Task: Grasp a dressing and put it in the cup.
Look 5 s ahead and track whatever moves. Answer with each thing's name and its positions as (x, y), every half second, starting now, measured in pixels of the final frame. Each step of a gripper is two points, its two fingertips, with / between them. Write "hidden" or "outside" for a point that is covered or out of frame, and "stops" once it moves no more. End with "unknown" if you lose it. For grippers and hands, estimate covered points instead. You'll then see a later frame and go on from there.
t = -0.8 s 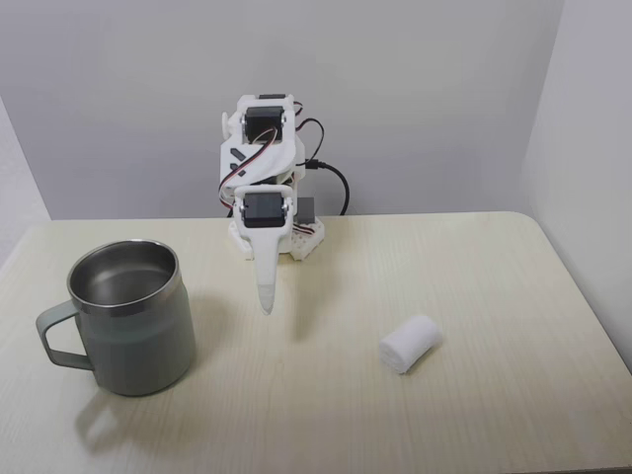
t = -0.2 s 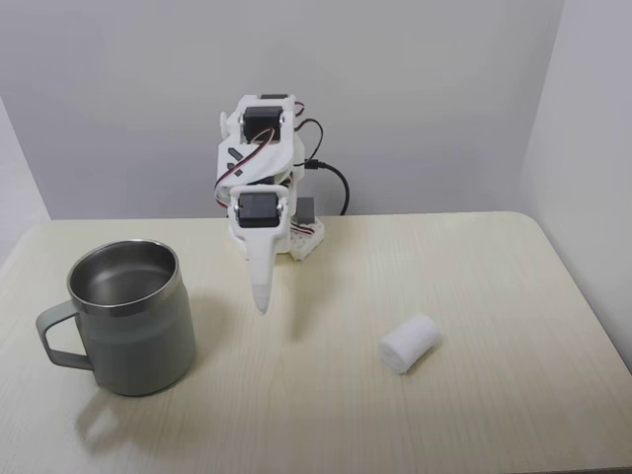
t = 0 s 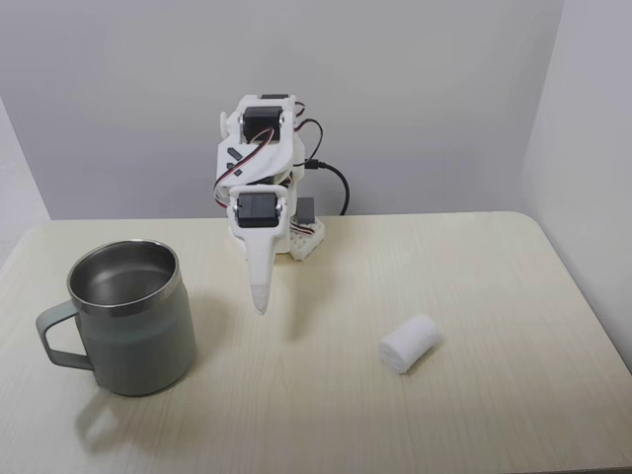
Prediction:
white gauze roll: (409, 344) (409, 344) (409, 344) (409, 344) (409, 344) (402, 334) (390, 250) (253, 203) hidden hidden hidden
white robot gripper: (261, 314)/(261, 304) (257, 263)/(258, 254) (346, 236)/(327, 230) (428, 300)/(379, 277) (441, 364)/(387, 327) (418, 355)/(387, 333) (406, 265)/(380, 252) (259, 226)/(256, 211) (176, 232)/(190, 216) (119, 246)/(146, 230) (61, 260)/(102, 244)

